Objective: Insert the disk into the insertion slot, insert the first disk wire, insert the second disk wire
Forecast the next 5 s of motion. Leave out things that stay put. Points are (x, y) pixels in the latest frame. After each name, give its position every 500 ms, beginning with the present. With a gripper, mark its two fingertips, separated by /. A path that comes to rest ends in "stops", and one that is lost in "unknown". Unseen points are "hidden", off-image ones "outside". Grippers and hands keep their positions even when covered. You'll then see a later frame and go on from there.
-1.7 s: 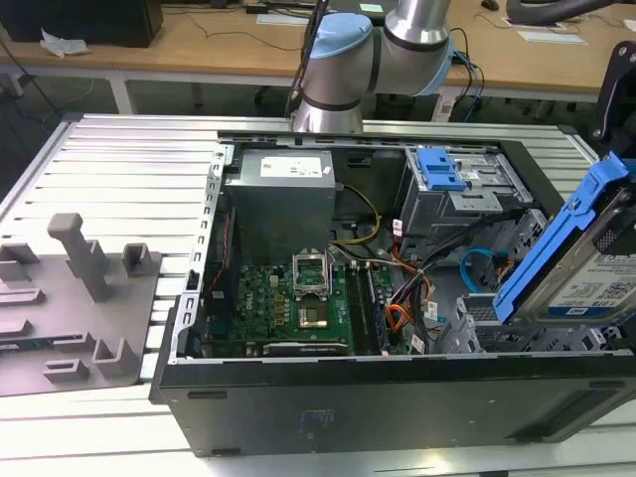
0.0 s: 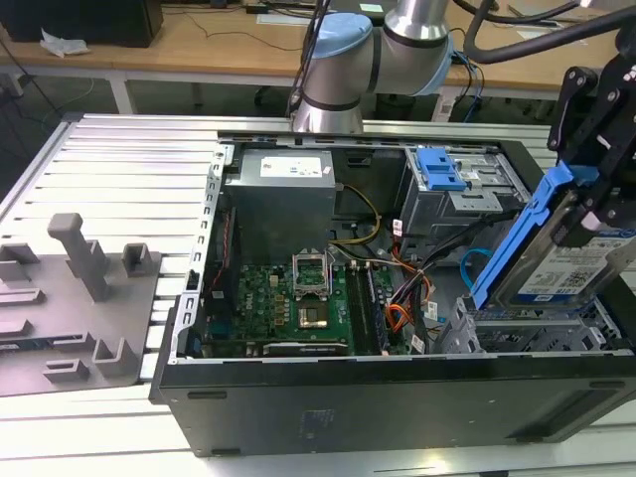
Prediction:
hard disk in blue caddy: (564, 244) (561, 249) (558, 253) (555, 257) (553, 260) (552, 262) (550, 264) (548, 267) (545, 272) stops
gripper: (547, 217)/(563, 242) (542, 224)/(557, 248) (538, 229)/(553, 254) (536, 233)/(550, 258) (534, 236)/(548, 260) (532, 239)/(546, 263) (530, 242)/(543, 267) (527, 246)/(541, 270) (524, 250)/(538, 274) (522, 253)/(535, 278) (521, 254)/(534, 279)

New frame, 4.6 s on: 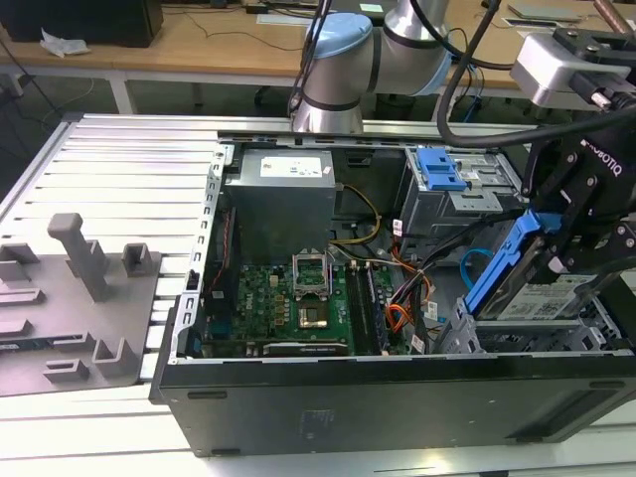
hard disk in blue caddy: (543, 275) (543, 275) (537, 284) (523, 305) (510, 327) stops
gripper: (521, 254)/(534, 278) (521, 254)/(534, 279) (520, 251)/(536, 282) (519, 248)/(538, 285) (521, 256)/(533, 278) (527, 267)/(527, 267) (527, 267)/(527, 267) (537, 267)/(537, 267) (533, 271)/(534, 272) (530, 276)/(530, 277) (526, 282)/(526, 282)

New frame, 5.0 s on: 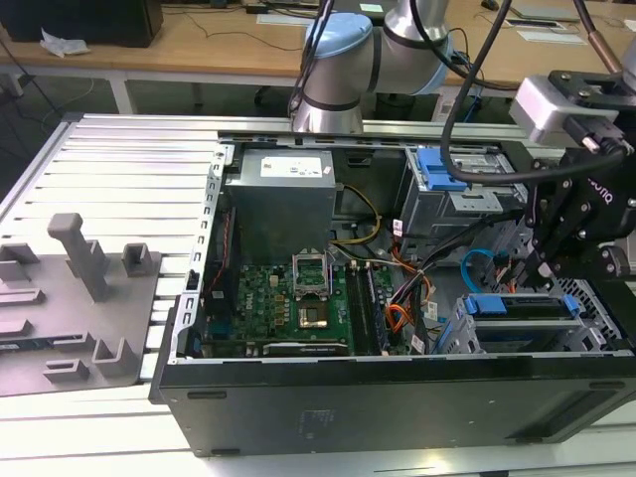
gripper: (526, 282)/(526, 282) (522, 286)/(523, 287) (525, 290)/(525, 290) (525, 290)/(525, 290) (525, 290)/(525, 290) (523, 286)/(527, 294) (530, 279)/(543, 302) (540, 267)/(553, 291) (541, 265)/(555, 288) (539, 260)/(552, 283) (532, 248)/(544, 270)

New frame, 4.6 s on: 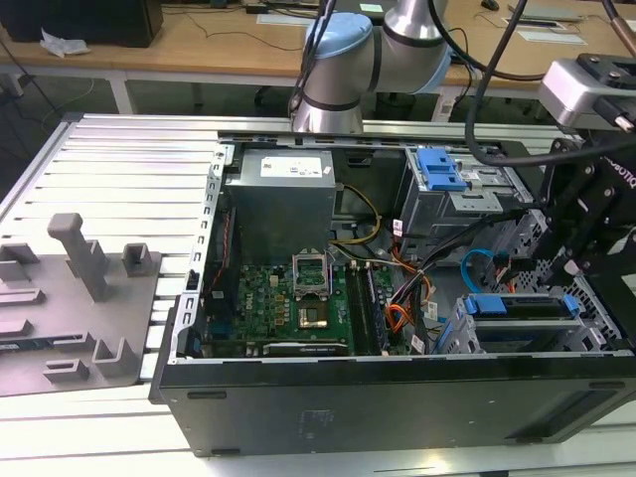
gripper: (538, 259)/(551, 281) (530, 246)/(543, 267) (527, 240)/(539, 261) (524, 242)/(536, 263) (522, 245)/(534, 266) (520, 248)/(531, 269) (519, 250)/(530, 270) (518, 248)/(529, 268) (516, 250)/(526, 270) (515, 253)/(524, 273) (516, 256)/(522, 270)

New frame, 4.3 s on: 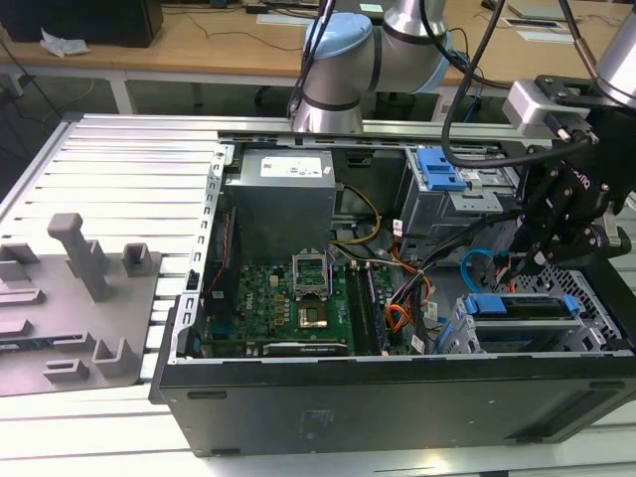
multicoloured disk power cable: (508, 270) (508, 270) (509, 270) (509, 270) (510, 269) (513, 275) (516, 280) (519, 284) (522, 289) stops
gripper: (515, 252)/(525, 272) (515, 253)/(524, 273) (518, 260)/(520, 266) (520, 260)/(523, 266) (524, 265)/(527, 270) (528, 273)/(531, 278) (533, 283)/(536, 288) (538, 291)/(541, 297) (541, 298)/(544, 304) (544, 303)/(547, 309) (545, 306)/(548, 312)

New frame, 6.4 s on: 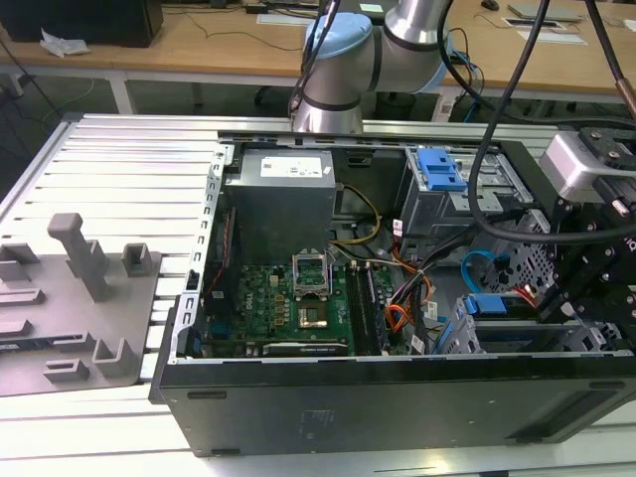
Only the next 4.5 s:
multicoloured disk power cable: (527, 296) (526, 294) (525, 292) (522, 288) stops
gripper: (545, 311)/(548, 317) (545, 311)/(548, 317) (542, 300)/(545, 307) (536, 288)/(538, 294) (536, 290)/(539, 296) (537, 290)/(540, 296) (539, 291)/(542, 297) (539, 293)/(541, 299) stops

